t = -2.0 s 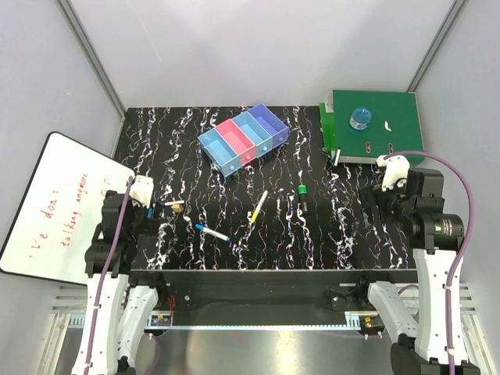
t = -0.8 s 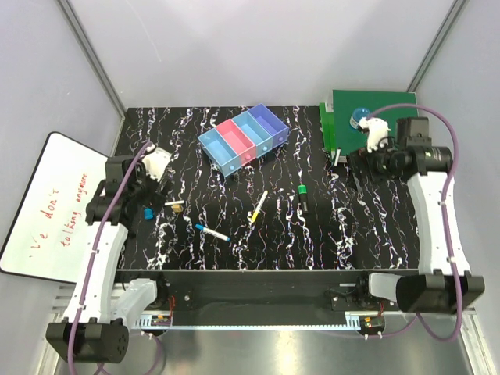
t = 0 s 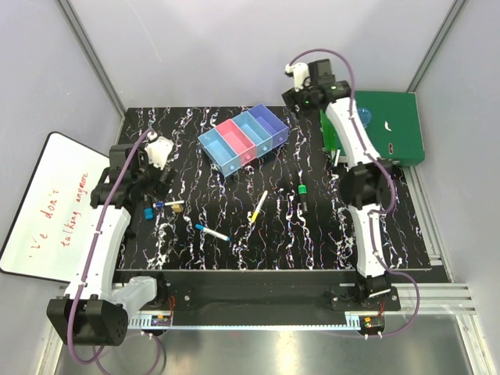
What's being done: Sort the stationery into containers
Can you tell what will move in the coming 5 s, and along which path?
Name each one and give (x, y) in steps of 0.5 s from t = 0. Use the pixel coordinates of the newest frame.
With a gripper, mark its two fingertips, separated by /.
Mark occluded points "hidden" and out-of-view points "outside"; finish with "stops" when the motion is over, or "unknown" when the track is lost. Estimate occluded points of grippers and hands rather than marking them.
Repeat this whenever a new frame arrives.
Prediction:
four-compartment blue and pink organizer: (244, 140) (244, 140) (244, 140) (244, 140) (249, 143) (262, 152) (266, 159) stops
robot's left gripper: (140, 172)/(166, 185) (142, 174)/(167, 188) (142, 180)/(167, 194) (143, 181)/(167, 195) (143, 182)/(168, 197) (144, 182)/(168, 198) (145, 182)/(169, 197) (146, 182)/(170, 197) (147, 181)/(171, 196) (167, 174)/(187, 195) (187, 165)/(203, 187)
robot's right gripper: (290, 118)/(307, 108) (262, 130)/(276, 120) (260, 138)/(273, 130) (265, 136)/(269, 134) (273, 141)/(273, 141) (285, 157)/(285, 157) (288, 168)/(288, 168) (279, 172)/(287, 172) (273, 162)/(289, 159) (314, 108)/(342, 100) (345, 93)/(373, 89)

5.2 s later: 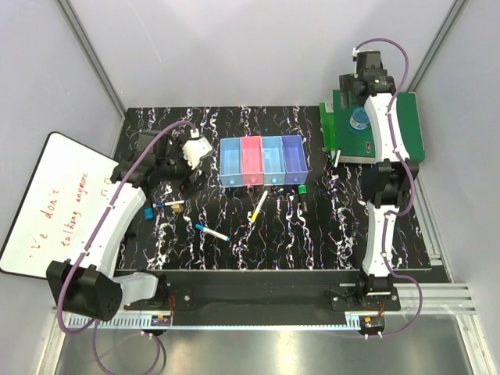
blue jar with white label: (360, 119) (359, 120) (358, 120) (358, 120) (357, 120) (355, 120) (354, 122) (339, 121) (312, 121) (284, 126) (274, 128)
white marker with black cap: (337, 158) (337, 158) (337, 158) (337, 159) (338, 161) (342, 172) stops
robot's left gripper: (188, 165)/(204, 187) (185, 164)/(201, 186) (184, 165)/(201, 186) (184, 165)/(200, 186) (183, 165)/(200, 186) (183, 165)/(199, 186) (185, 166)/(201, 188) (204, 166)/(219, 185) (234, 163)/(244, 182) (257, 146)/(266, 163) (258, 140)/(268, 157)
robot's right gripper: (350, 103)/(377, 100) (357, 112)/(383, 112) (354, 110)/(379, 109) (350, 109)/(376, 109) (344, 116)/(366, 116) (347, 117)/(365, 116) (347, 117)/(365, 117) (331, 116)/(347, 118) (309, 109)/(318, 115) (274, 120)/(277, 128) (275, 119)/(276, 127)

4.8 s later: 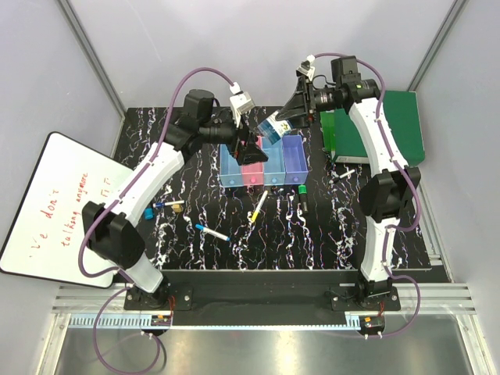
robot's left gripper: (258, 140)/(268, 157) (260, 134)/(271, 152) (266, 133)/(275, 148) (260, 129)/(274, 145) (252, 125)/(270, 144) (259, 117)/(274, 134) (260, 116)/(273, 131) (259, 120)/(272, 136) (240, 135)/(251, 152) (240, 130)/(247, 148) (246, 136)/(246, 154)
robot's right gripper: (276, 119)/(278, 127) (272, 121)/(274, 129) (271, 122)/(272, 131) (270, 120)/(270, 130) (270, 115)/(270, 126) (269, 112)/(269, 123) (269, 110)/(269, 121) (270, 106)/(268, 122) (304, 89)/(302, 103) (314, 73)/(329, 71) (334, 98)/(360, 88)

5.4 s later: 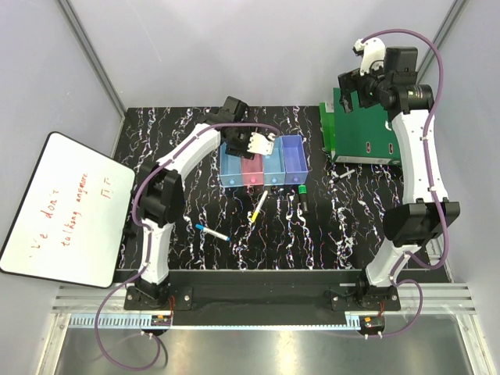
four-compartment blue and pink organizer: (263, 161) (263, 161) (263, 161) (263, 161) (263, 161) (261, 162) (261, 162) (258, 166) stops
robot's left gripper: (245, 134)/(241, 151) (246, 132)/(238, 147) (266, 130)/(254, 144) (271, 130)/(259, 142) (269, 134)/(257, 146) (270, 137)/(257, 149) (269, 135)/(257, 147) (263, 144)/(251, 156) (262, 139)/(249, 151) (268, 131)/(257, 144) (266, 111)/(262, 128)
robot's right gripper: (340, 101)/(368, 89) (339, 107)/(366, 96) (340, 109)/(368, 99) (342, 111)/(370, 101) (342, 110)/(370, 100) (343, 112)/(372, 101) (343, 113)/(372, 103) (343, 112)/(372, 103) (344, 115)/(373, 106) (330, 128)/(355, 125) (325, 117)/(338, 126)

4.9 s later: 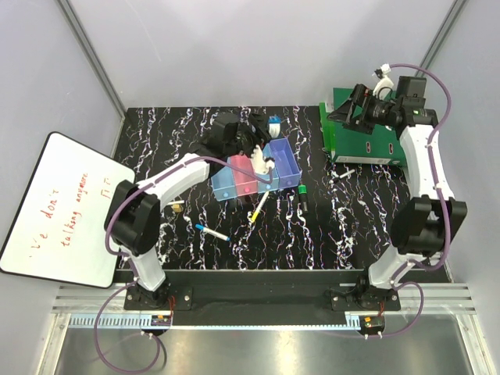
blue jar with white label: (273, 127) (277, 113) (283, 121) (283, 124) (281, 125) (278, 127) (273, 131) hidden hidden hidden hidden
robot's left gripper: (266, 118)/(260, 132) (271, 104)/(273, 124) (279, 113)/(283, 134) (276, 116)/(281, 137) (276, 117)/(281, 139) (276, 117)/(282, 139) (267, 123)/(271, 144) (256, 125)/(253, 144) (256, 148)/(247, 164) (261, 142)/(252, 157) (261, 142)/(251, 156)
robot's right gripper: (327, 117)/(342, 125) (302, 125)/(311, 130) (294, 125)/(304, 128) (294, 126)/(305, 128) (294, 126)/(305, 128) (294, 126)/(305, 128) (296, 123)/(311, 124) (308, 118)/(327, 119) (310, 122)/(329, 121) stops

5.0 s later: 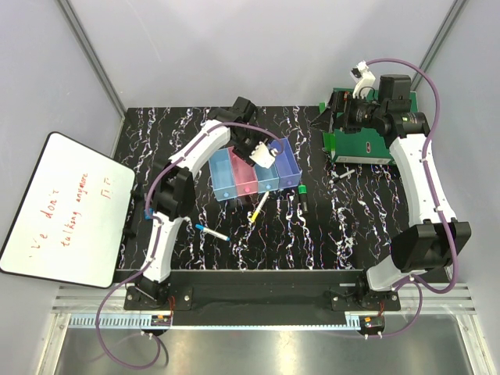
four-compartment blue and pink organizer: (255, 170) (255, 169) (255, 168) (255, 168) (253, 168) (247, 170) (238, 173) stops
robot's left gripper: (261, 142)/(251, 156) (262, 143)/(251, 156) (261, 142)/(250, 155) (261, 142)/(249, 154) (259, 139)/(247, 152) (255, 145)/(243, 157) (249, 155)/(236, 167) stops

